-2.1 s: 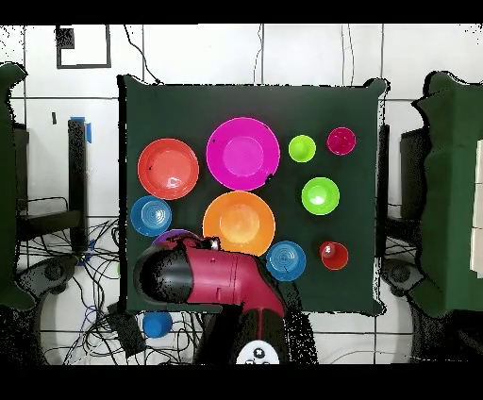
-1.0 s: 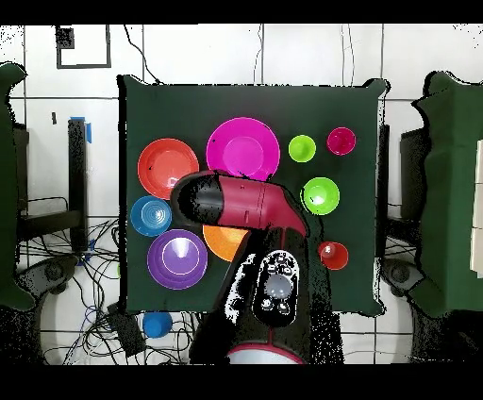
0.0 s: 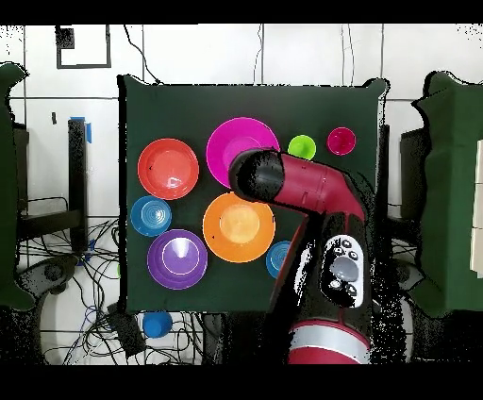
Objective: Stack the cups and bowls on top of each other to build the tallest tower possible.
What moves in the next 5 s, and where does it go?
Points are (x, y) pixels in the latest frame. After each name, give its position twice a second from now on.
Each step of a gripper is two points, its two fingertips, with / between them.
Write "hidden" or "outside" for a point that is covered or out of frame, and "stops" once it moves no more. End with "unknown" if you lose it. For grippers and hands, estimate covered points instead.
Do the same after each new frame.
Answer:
gripper: (270, 157)/(286, 161) (275, 160)/(290, 164) (268, 158)/(283, 163) (264, 155)/(279, 160) (262, 153)/(277, 157) (260, 155)/(275, 159) (260, 158)/(274, 162) (261, 157)/(275, 161) (263, 159)/(276, 163) (266, 164)/(280, 168) (270, 169)/(283, 173)

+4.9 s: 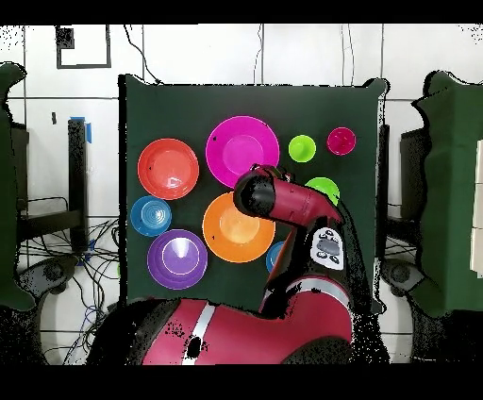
large magenta bowl: (242, 152) (243, 152) (247, 154) (252, 155) (254, 155) (251, 157) (250, 157) (245, 156) (238, 154) (234, 155) (232, 158)
gripper: (269, 168)/(283, 173) (271, 168)/(284, 172) (275, 168)/(289, 172) (278, 172)/(291, 177) (277, 172)/(290, 177) (283, 168)/(285, 168) (283, 167)/(285, 168) (278, 168)/(279, 169) (268, 169)/(268, 169) (262, 166)/(262, 166) (255, 166)/(255, 166)

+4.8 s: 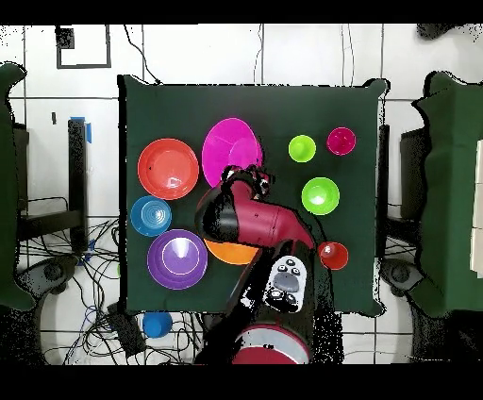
large magenta bowl: (232, 156) (234, 161) (239, 163) (248, 165) (270, 177) (298, 191) (346, 203) (381, 208) (398, 197) (401, 199) (398, 215)
gripper: (257, 165)/(257, 165) (253, 167)/(253, 167) (260, 164)/(260, 164) (268, 167)/(268, 167) (294, 181)/(294, 181) (325, 199)/(325, 199) (373, 212)/(373, 212) (416, 223)/(416, 223) (431, 210)/(431, 210) (432, 213)/(432, 213) (428, 227)/(428, 227)

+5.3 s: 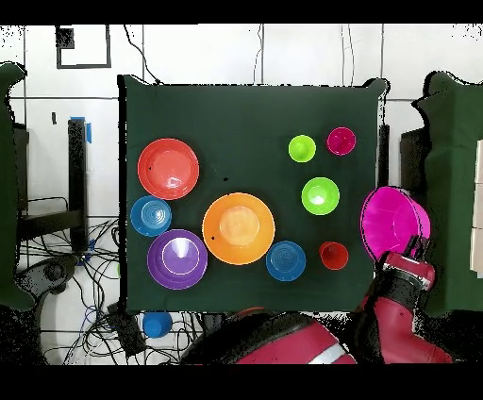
large magenta bowl: (395, 226) (391, 234) (395, 241) (403, 244) (400, 244) (397, 248) (396, 247) (408, 244) (417, 243) (418, 246) (408, 251)
gripper: (422, 235)/(422, 235) (416, 243)/(416, 243) (420, 250)/(420, 250) (429, 254)/(429, 254) (427, 255)/(427, 255) (420, 260)/(420, 260) (419, 259)/(419, 259) (433, 256)/(433, 256) (447, 250)/(447, 250) (445, 256)/(445, 256) (432, 261)/(432, 261)

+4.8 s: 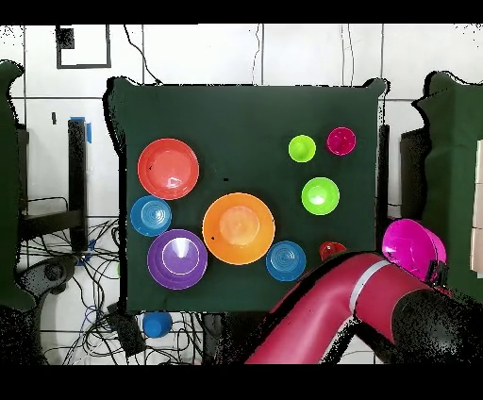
large magenta bowl: (414, 251) (398, 251) (394, 250) (393, 249) (392, 248) (376, 243) (375, 251) (373, 256) (379, 257) (396, 253) (409, 248)
red cup: (334, 255) (334, 255) (334, 255) hidden (334, 255) (321, 251) (314, 235) (310, 223) stops
gripper: (439, 260)/(439, 260) (422, 259)/(422, 259) (414, 257)/(414, 257) (410, 256)/(410, 256) (404, 255)/(404, 255) (402, 261)/(402, 261) (395, 266)/(395, 266) (388, 268)/(388, 268) (403, 268)/(403, 268) (420, 260)/(420, 260) (437, 253)/(437, 253)

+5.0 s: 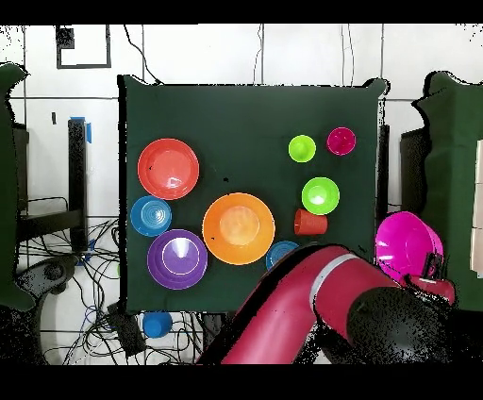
large magenta bowl: (409, 248) (424, 248) (417, 248) (401, 248) (397, 248) (397, 248) (396, 251) (387, 255) (380, 259) stops
gripper: (432, 253)/(432, 253) (449, 254)/(449, 254) (445, 253)/(445, 253) (424, 253)/(424, 253) (418, 253)/(418, 253) (412, 259)/(412, 259) (404, 263)/(404, 263) (394, 267)/(394, 267) (381, 273)/(381, 273) stops

